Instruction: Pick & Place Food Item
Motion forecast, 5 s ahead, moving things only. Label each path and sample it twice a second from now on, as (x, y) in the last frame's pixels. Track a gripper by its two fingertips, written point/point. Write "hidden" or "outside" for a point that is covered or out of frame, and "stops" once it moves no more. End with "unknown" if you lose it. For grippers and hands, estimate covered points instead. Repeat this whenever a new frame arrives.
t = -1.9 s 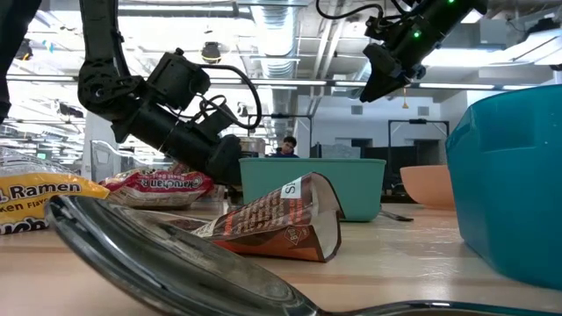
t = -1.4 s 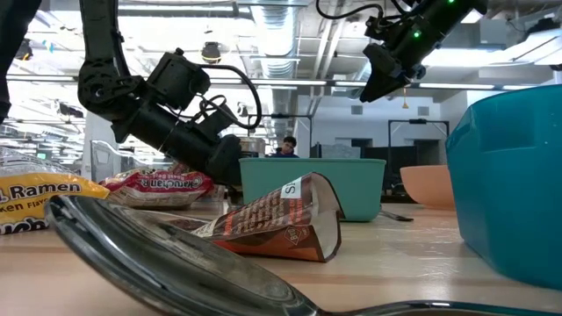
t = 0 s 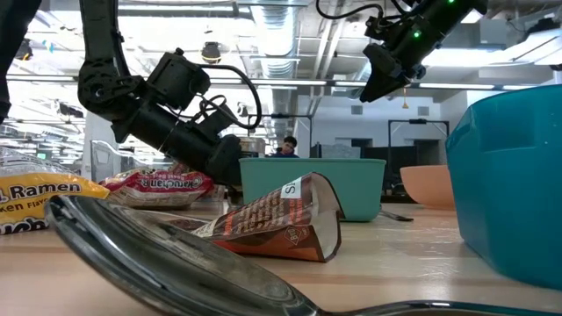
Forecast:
glass seasoning jar with tan lid: (251, 172) (251, 168) (247, 121) (243, 80) (251, 71) (263, 78) (273, 91) (279, 96) (281, 92) stops
robot's left gripper: (249, 187)/(261, 188) (251, 182)/(262, 180) (252, 140)/(263, 131) (252, 100)/(258, 85) (260, 92)/(266, 77) (273, 101)/(278, 85) (289, 115)/(295, 100) (287, 119)/(292, 106) (291, 112)/(295, 99) stops
robot's right gripper: (361, 101)/(366, 101) (361, 101)/(366, 101) (361, 101)/(366, 101) (359, 99)/(364, 99) (356, 96)/(362, 97) (350, 112)/(355, 112) (339, 101)/(340, 106) (334, 84)/(334, 90) (332, 75)/(331, 84) (325, 63)/(325, 84) (301, 69)/(304, 87)

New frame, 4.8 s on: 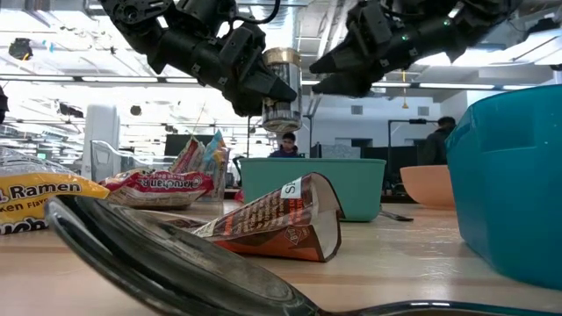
glass seasoning jar with tan lid: (282, 90) (282, 90) (282, 90) (282, 90) (285, 87) (295, 87) (302, 87) (304, 85) stops
robot's left gripper: (291, 112)/(295, 99) (291, 113)/(295, 99) (291, 113)/(294, 100) (291, 113)/(294, 99) (294, 107)/(298, 93) (312, 108)/(316, 94) (314, 105)/(318, 90) stops
robot's right gripper: (308, 70)/(310, 89) (298, 72)/(302, 91) (297, 68)/(300, 87) (296, 65)/(300, 84) (296, 59)/(298, 81) (297, 61)/(299, 84) (296, 60)/(299, 83) (296, 58)/(298, 82) (295, 54)/(297, 79) (295, 49)/(296, 75) (294, 49)/(296, 75)

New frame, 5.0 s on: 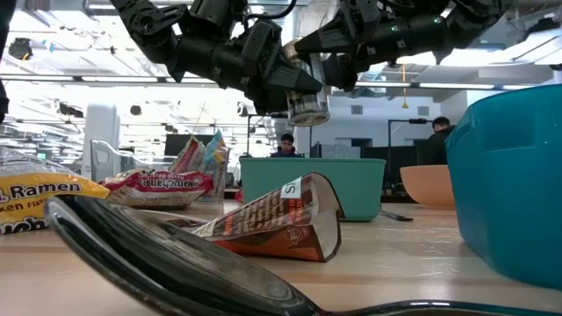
glass seasoning jar with tan lid: (306, 83) (305, 84) (304, 86) (303, 88) (303, 88) (304, 89) (304, 90) (318, 85) (340, 77) (378, 50) (416, 22)
robot's left gripper: (316, 104)/(321, 89) (314, 108)/(319, 93) (314, 109)/(318, 94) (314, 109)/(318, 95) (314, 110)/(318, 95) (313, 112)/(318, 94) stops
robot's right gripper: (294, 49)/(296, 75) (283, 63)/(286, 85) (286, 64)/(288, 86) (286, 65)/(288, 85) (286, 65)/(288, 85) (286, 65)/(288, 85) (286, 66)/(289, 86) (291, 63)/(293, 83) (323, 54)/(321, 75) (363, 2)/(346, 35) outside

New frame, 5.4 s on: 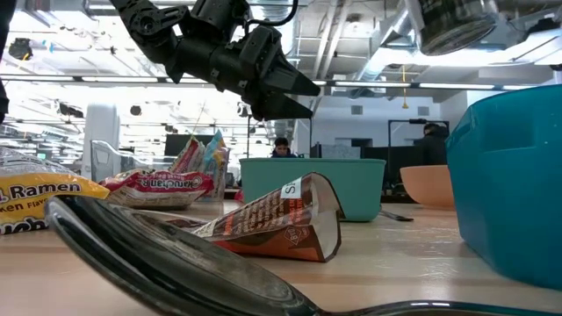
glass seasoning jar with tan lid: (446, 0) (505, 0) (544, 0) (544, 0) (538, 0) (560, 0) hidden hidden hidden hidden (560, 35)

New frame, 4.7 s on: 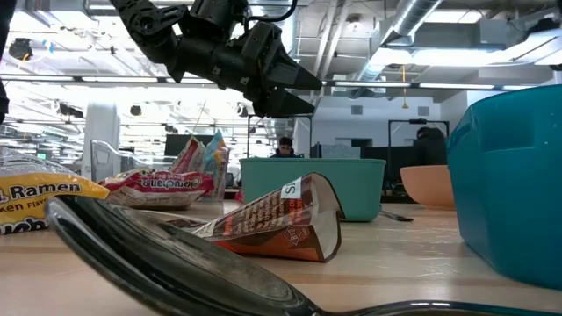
glass seasoning jar with tan lid: hidden (560, 35) (557, 60) (552, 84) (546, 105) (545, 111) (541, 113) (537, 116) (537, 119) (538, 126) (539, 130)
robot's right gripper: outside outside outside/(503, 40) outside/(487, 72) outside/(485, 79) outside/(485, 82) outside/(488, 83) outside/(474, 90) outside/(474, 96) outside/(467, 97) outside/(462, 100)

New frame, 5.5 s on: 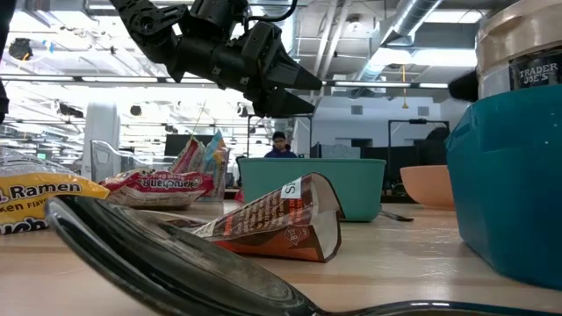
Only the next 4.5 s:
robot's right gripper: outside/(461, 93) outside/(496, 44) outside/(519, 6) outside/(513, 1) outside/(502, 35) outside/(502, 49) (555, 34)/(519, 88) outside/(547, 132) outside/(555, 138) outside/(557, 141)

